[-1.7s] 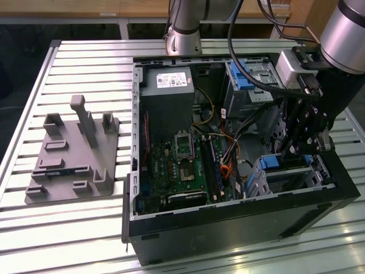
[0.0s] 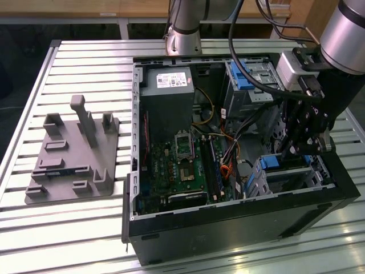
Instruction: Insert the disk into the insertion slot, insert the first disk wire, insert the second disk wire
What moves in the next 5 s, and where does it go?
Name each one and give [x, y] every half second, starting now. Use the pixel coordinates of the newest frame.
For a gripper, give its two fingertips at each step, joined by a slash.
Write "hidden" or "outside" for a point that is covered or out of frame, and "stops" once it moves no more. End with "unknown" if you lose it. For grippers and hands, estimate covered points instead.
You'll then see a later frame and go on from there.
gripper: [292, 138]/[294, 141] [292, 138]/[294, 142] [291, 138]/[294, 142] [291, 139]/[294, 142] [291, 139]/[294, 143] [289, 137]/[296, 145] [291, 129]/[300, 140] [295, 121]/[305, 132] [299, 113]/[309, 124] stops

